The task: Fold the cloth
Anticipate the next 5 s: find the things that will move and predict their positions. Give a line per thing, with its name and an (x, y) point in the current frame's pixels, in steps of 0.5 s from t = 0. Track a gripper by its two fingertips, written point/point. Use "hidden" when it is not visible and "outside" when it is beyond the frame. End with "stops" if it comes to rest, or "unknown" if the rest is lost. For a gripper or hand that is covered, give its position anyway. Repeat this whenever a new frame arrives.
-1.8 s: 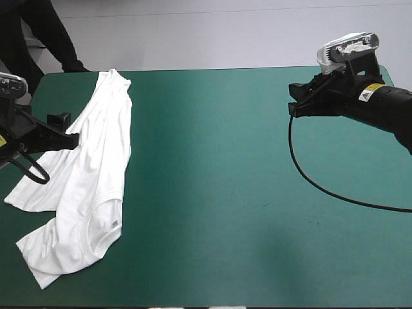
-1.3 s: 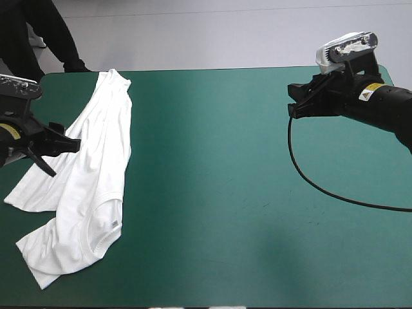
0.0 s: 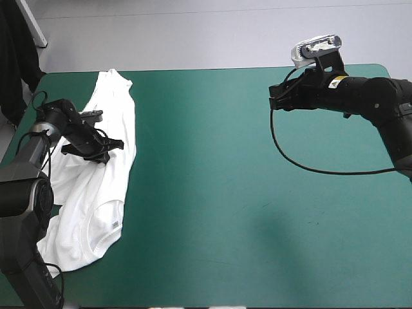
white T-shirt: (86, 182) (143, 180) (199, 177) (210, 176) (210, 176) (210, 176) (210, 176) (210, 176) (212, 175) (223, 163) (229, 159)
left gripper: (106, 162)/(101, 160) (171, 169)/(167, 166) (237, 176)/(234, 173) (219, 173)/(209, 167) (177, 183)/(160, 172) (162, 211)/(144, 200) (150, 233)/(132, 223) (147, 232)/(137, 225) (146, 227)/(142, 224) (145, 200)/(141, 197) (105, 162)/(103, 156)
right gripper: (272, 105)/(270, 88) (281, 115)/(284, 96) (291, 124)/(299, 105) (289, 139)/(297, 120) (285, 152)/(290, 134) (276, 147)/(281, 131) (268, 143)/(272, 128) (260, 144)/(262, 134) (258, 143)/(259, 137) (285, 128)/(286, 123) (321, 109)/(321, 103)

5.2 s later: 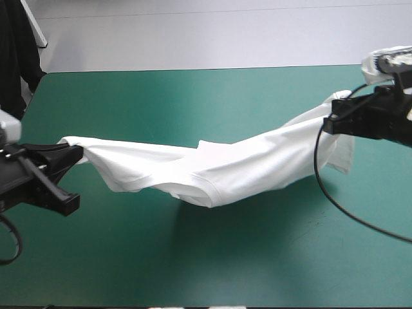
white T-shirt: (224, 165) (222, 213) (217, 188) (241, 164) (241, 166) stops
left gripper: (83, 154)/(81, 148) (20, 161)/(16, 154) (63, 113)/(61, 106) (129, 83)/(127, 78) (150, 98)/(146, 94) (152, 162)/(142, 158) (155, 227)/(138, 222) (180, 235)/(164, 228) (193, 234)/(177, 226) (192, 232)/(187, 230) (190, 221)/(186, 218)
right gripper: (333, 108)/(333, 101) (356, 152)/(359, 141) (342, 132)/(344, 124) (320, 109)/(320, 104) (298, 104)/(298, 99) (314, 161)/(311, 147) (331, 218)/(325, 196) (330, 227)/(324, 203) (324, 221)/(318, 199) (319, 221)/(319, 209) (322, 209)/(322, 204)

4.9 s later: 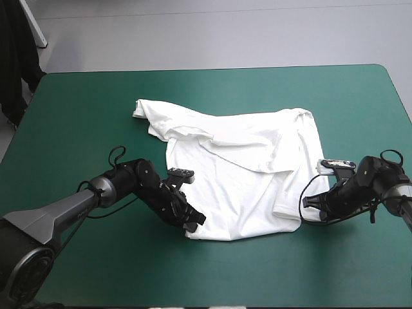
white T-shirt: (241, 170) (235, 160) (195, 154) (214, 177) (228, 177) (240, 165) (239, 159) (234, 167) (234, 172) stops
left gripper: (193, 232)/(189, 229) (173, 177)/(171, 172) (72, 97)/(69, 89) (47, 106)/(42, 96) (76, 94)/(72, 84) (137, 69)/(134, 62) (161, 56)/(158, 51) (174, 77)/(171, 73) (159, 94)/(153, 92) (150, 99)/(137, 97) (149, 135)/(132, 132)
right gripper: (321, 219)/(321, 214) (326, 170)/(326, 165) (376, 65)/(379, 55) outside outside (348, 35)/(350, 28) (331, 49)/(333, 44) (307, 85)/(307, 80) (311, 96)/(311, 84) (328, 117)/(329, 102) (335, 153)/(333, 134)

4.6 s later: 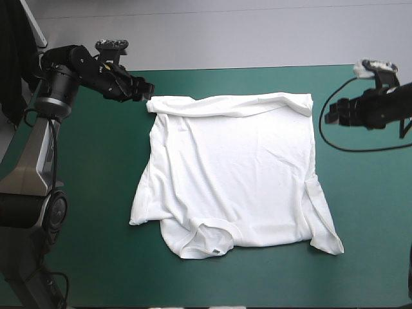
white T-shirt: (234, 172) (234, 172) (234, 172) (234, 172) (234, 172) (234, 172) (234, 172) (230, 170) (211, 165) (216, 199) (238, 190)
left gripper: (149, 99)/(134, 98) (148, 144)/(132, 141) (148, 190)/(130, 185) (148, 224)/(130, 219) (145, 221)/(135, 217) (143, 218)/(139, 216) (143, 215)/(138, 213) (127, 189)/(122, 186) (60, 101)/(53, 93) outside (91, 65)/(84, 55)
right gripper: (332, 123)/(333, 106) (335, 161)/(333, 141) (339, 198)/(334, 177) (340, 230)/(334, 207) (332, 240)/(332, 220) (327, 248)/(330, 233) (330, 247)/(331, 241) (332, 232)/(332, 227) outside outside outside

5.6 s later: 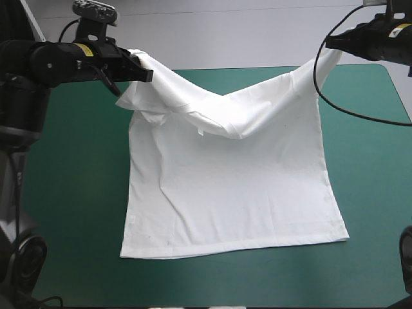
white T-shirt: (230, 166) (230, 174) stops
left gripper: (139, 63)/(136, 57) (167, 78)/(163, 74) (167, 89)/(160, 83) (160, 77)/(152, 70) (139, 131)/(128, 128) (123, 185)/(109, 184) (127, 230)/(111, 225) (131, 235)/(114, 230) (134, 238)/(122, 234) (137, 241)/(131, 237) (139, 241)/(135, 238)
right gripper: (341, 47)/(342, 41) (302, 84)/(303, 80) (299, 95)/(298, 84) (344, 72)/(344, 62) (325, 124)/(334, 122) (310, 174)/(325, 178) (315, 204)/(329, 207) (324, 212)/(337, 216) (328, 221)/(346, 220) (333, 229)/(355, 224) (331, 234)/(353, 232)

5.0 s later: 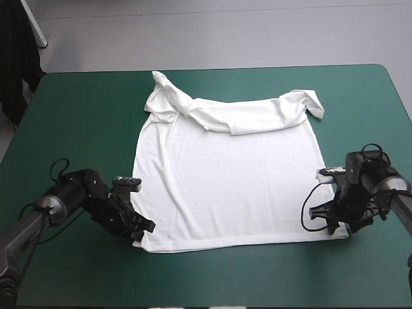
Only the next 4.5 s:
white T-shirt: (230, 175) (230, 174) (229, 157) (231, 120) (218, 115) (217, 110) (217, 74) (216, 27) (218, 60) (221, 102)
left gripper: (139, 241)/(135, 238) (141, 235)/(136, 232) (136, 192)/(132, 189) (123, 117)/(120, 111) outside outside outside outside outside (137, 151)/(133, 149)
right gripper: (331, 234)/(353, 232) (333, 233)/(338, 231) (334, 180)/(338, 177) (346, 81)/(348, 76) outside outside outside outside outside (306, 125)/(310, 122)

